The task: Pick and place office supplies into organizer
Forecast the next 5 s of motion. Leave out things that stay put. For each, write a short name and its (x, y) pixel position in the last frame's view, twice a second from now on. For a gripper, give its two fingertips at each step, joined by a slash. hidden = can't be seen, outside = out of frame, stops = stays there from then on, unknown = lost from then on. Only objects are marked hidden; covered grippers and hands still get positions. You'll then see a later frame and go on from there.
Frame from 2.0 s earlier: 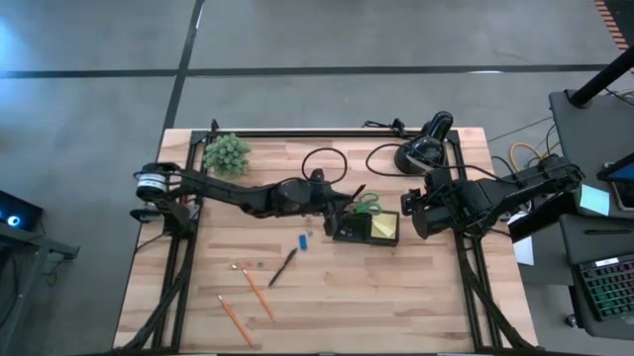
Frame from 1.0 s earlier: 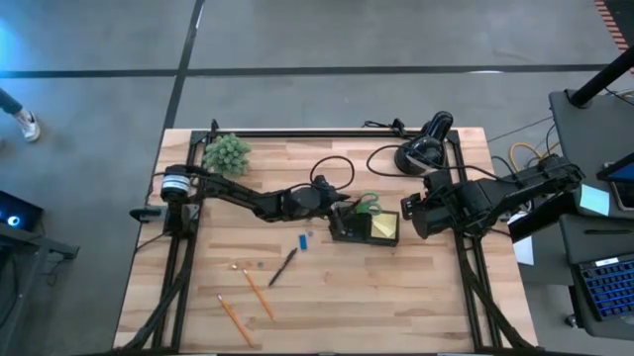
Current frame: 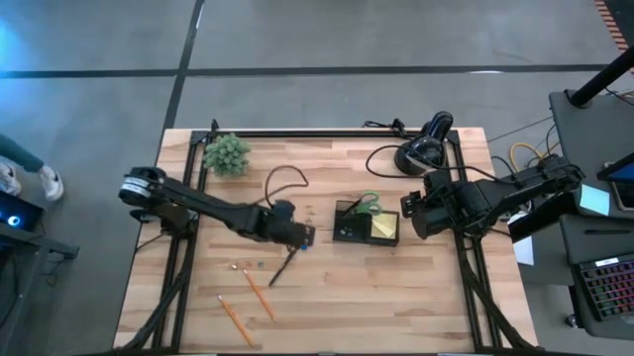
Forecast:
robot's left gripper: (296, 230)/(304, 232) (297, 245)/(305, 246) (298, 240)/(306, 241) (300, 242)/(308, 243) (301, 244)/(305, 245) (321, 229)/(324, 231) (315, 227)/(318, 228) (297, 241)/(306, 246) (298, 246)/(307, 251) (304, 248)/(309, 250) (305, 248)/(312, 251)

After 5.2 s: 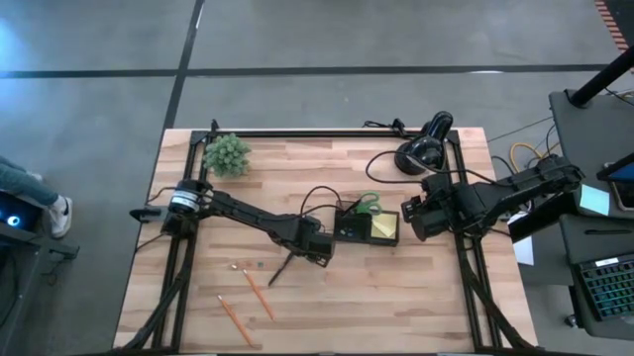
robot's left gripper: (304, 248)/(312, 252) (302, 246)/(311, 251) (301, 246)/(308, 250) (308, 247)/(310, 248) (337, 241)/(338, 244) (342, 222)/(342, 226) (348, 228)/(348, 232) (346, 221)/(346, 232) (312, 214)/(317, 225) (308, 206)/(312, 216) (314, 202)/(318, 212)

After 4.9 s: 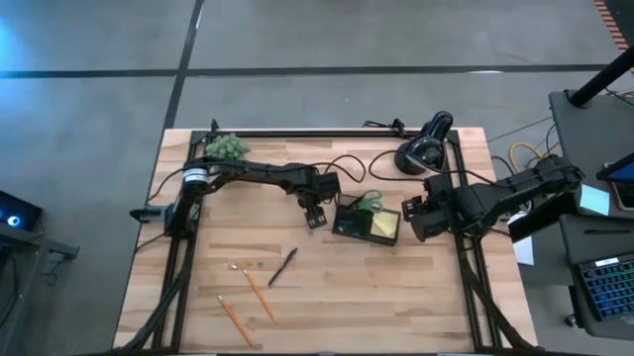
robot's left gripper: (312, 202)/(316, 213) (314, 201)/(317, 212) (310, 206)/(312, 216) (312, 205)/(314, 214) (313, 208)/(314, 213) (313, 209)/(314, 212) (312, 211)/(312, 213) (322, 219)/(322, 221) (353, 229)/(354, 231) (363, 235)/(363, 238) (367, 233)/(368, 235)

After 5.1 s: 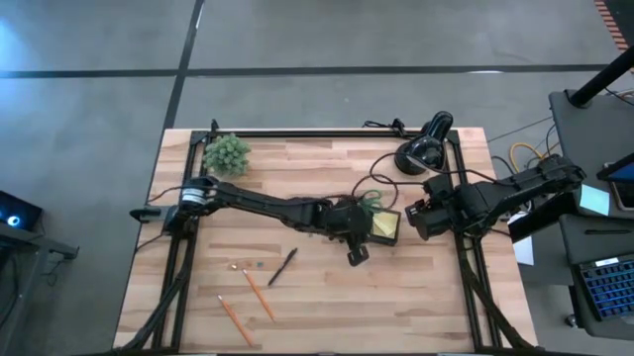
robot's left gripper: (368, 235)/(369, 238) (356, 228)/(357, 230) (353, 223)/(356, 227) (325, 224)/(330, 233) (298, 225)/(302, 235) (304, 219)/(309, 227) (300, 220)/(304, 229) (302, 219)/(307, 228) (303, 221)/(305, 225) (304, 222)/(305, 224) (339, 228)/(341, 230)

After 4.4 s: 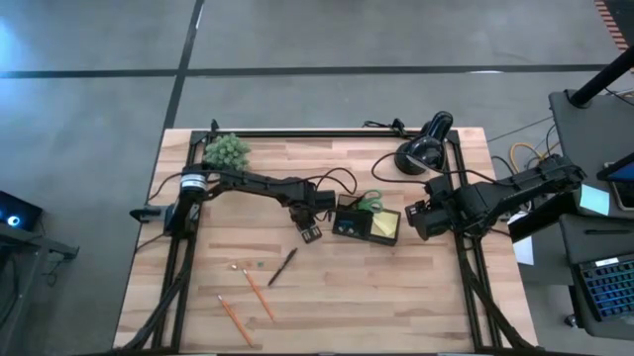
robot's left gripper: (304, 222)/(305, 224) (330, 224)/(331, 226) (343, 222)/(344, 224) (341, 221)/(345, 226) (312, 222)/(321, 230) (307, 231)/(315, 234) (308, 231)/(315, 233) (310, 234)/(318, 236) stops

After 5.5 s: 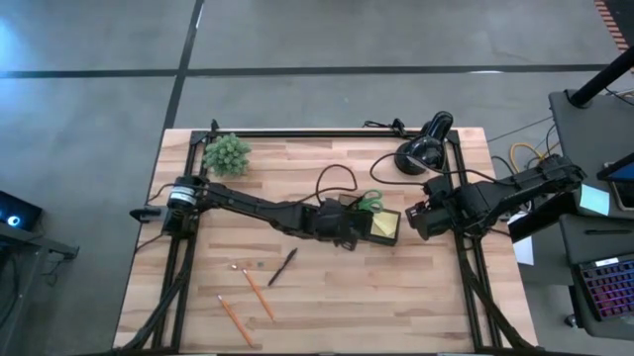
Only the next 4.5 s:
robot's left gripper: (343, 228)/(346, 230) (342, 228)/(345, 229) (342, 227)/(349, 231) (280, 237)/(286, 248) (266, 260)/(277, 261) (255, 267)/(266, 267) (255, 265)/(266, 264) (257, 265)/(264, 265) (258, 265)/(262, 265) (280, 256)/(283, 257)

